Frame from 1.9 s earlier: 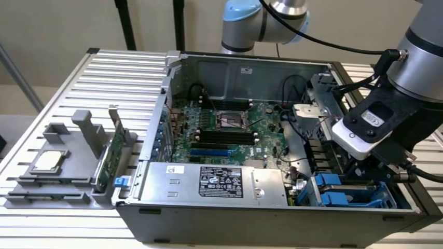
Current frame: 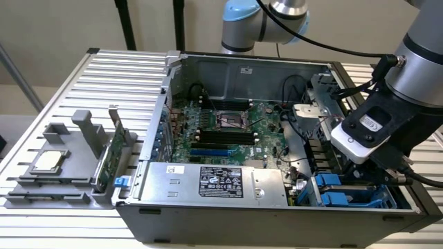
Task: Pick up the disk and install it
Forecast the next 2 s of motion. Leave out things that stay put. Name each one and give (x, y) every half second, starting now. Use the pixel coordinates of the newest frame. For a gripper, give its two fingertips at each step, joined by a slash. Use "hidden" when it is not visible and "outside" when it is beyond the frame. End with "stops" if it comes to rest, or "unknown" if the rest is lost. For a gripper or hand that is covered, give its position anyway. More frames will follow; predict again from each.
black robot gripper: (336, 190)/(332, 176) (337, 189)/(333, 175) (340, 181)/(336, 167) (336, 179)/(331, 165) (333, 177)/(329, 163)

